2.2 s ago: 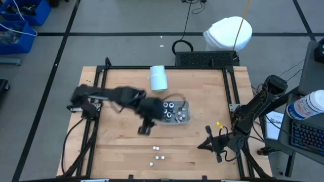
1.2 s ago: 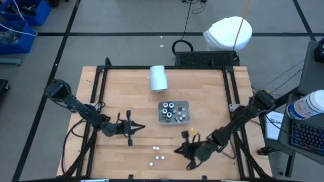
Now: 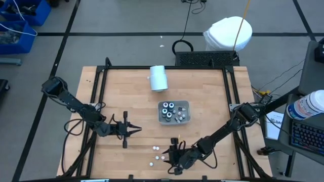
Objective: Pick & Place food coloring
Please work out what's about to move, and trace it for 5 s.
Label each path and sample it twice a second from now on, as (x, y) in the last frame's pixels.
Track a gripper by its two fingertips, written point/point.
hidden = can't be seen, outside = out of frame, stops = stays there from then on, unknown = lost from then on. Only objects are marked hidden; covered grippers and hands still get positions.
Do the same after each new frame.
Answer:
white-capped food coloring bottle: (163, 158) (163, 158) (163, 158) (163, 157) (165, 155) (170, 146) (175, 129) (179, 111) (179, 107) stops
robot's right gripper: (163, 160)/(163, 154) (162, 163)/(161, 156) (162, 161)/(161, 155) (161, 160)/(161, 154) (162, 160)/(162, 158) (172, 140)/(172, 138) (179, 113)/(180, 111) (179, 107)/(180, 105) (176, 106)/(177, 104) stops

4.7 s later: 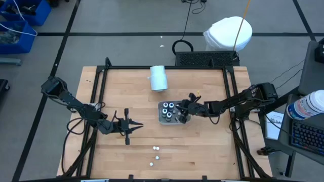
robot's left gripper: (144, 125)/(144, 126) (144, 125)/(144, 126) (144, 125)/(144, 126) (144, 125)/(144, 126) (144, 129)/(144, 130) (153, 140)/(153, 142) (154, 151)/(154, 154) (156, 144)/(154, 152) (156, 144)/(154, 152) (156, 144)/(155, 152) (156, 146)/(155, 149)
robot's right gripper: (176, 106)/(176, 104) (176, 106)/(177, 104) (175, 107)/(176, 105) (177, 106)/(179, 102) (185, 119)/(185, 119) (197, 120)/(197, 120) stops

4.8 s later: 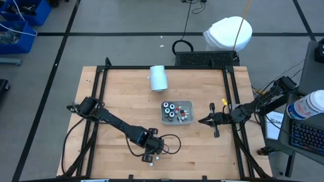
robot's left gripper: (156, 146)/(155, 150) (153, 143)/(153, 146) (177, 127)/(177, 129) (188, 108)/(188, 110) (190, 105)/(189, 107) (189, 108)/(189, 110) (188, 107)/(188, 109) (189, 105)/(189, 112) (179, 119)/(178, 125) (164, 151)/(164, 151) (162, 162)/(162, 162)

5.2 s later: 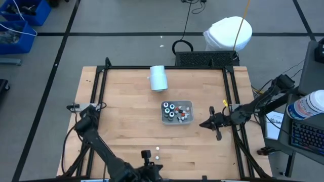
robot's left gripper: (164, 165)/(164, 165) (153, 163)/(153, 163) (150, 154)/(150, 155) (149, 132)/(149, 132) (145, 126)/(145, 127) (143, 129)/(143, 130) (144, 125)/(144, 125) (144, 123)/(144, 124) (142, 129)/(142, 130) stops
robot's right gripper: (199, 125)/(199, 125) (199, 129)/(199, 129) (204, 137)/(204, 137) (201, 134)/(201, 134) (199, 131)/(199, 131) (196, 117)/(196, 117) (187, 120)/(187, 120) (166, 148)/(166, 148) (158, 154)/(155, 150) (154, 151)/(151, 147) (156, 150)/(153, 146)

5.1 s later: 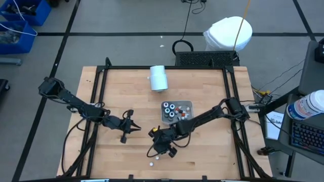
robot's right gripper: (156, 150)/(153, 147) (159, 150)/(156, 147) (158, 151)/(156, 148) (159, 150)/(156, 148) (159, 151)/(157, 149) (159, 147)/(158, 146) (169, 129)/(169, 128) (181, 111)/(181, 109) stops

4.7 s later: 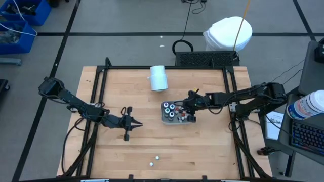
robot's left gripper: (143, 125)/(143, 126) (143, 125)/(143, 126) (144, 125)/(144, 126) (144, 125)/(143, 126) (144, 125)/(143, 126) (143, 130)/(143, 131) (143, 140)/(142, 141) (143, 160)/(143, 160) (151, 173)/(151, 174) (153, 164)/(155, 173) (151, 159)/(153, 168)
robot's right gripper: (182, 109)/(182, 107) (182, 109)/(182, 107) (182, 108)/(182, 107) (182, 106)/(182, 105) (182, 107)/(182, 104) (186, 115)/(186, 113) (196, 121)/(196, 121) (197, 124)/(197, 123) (198, 126)/(198, 126) stops

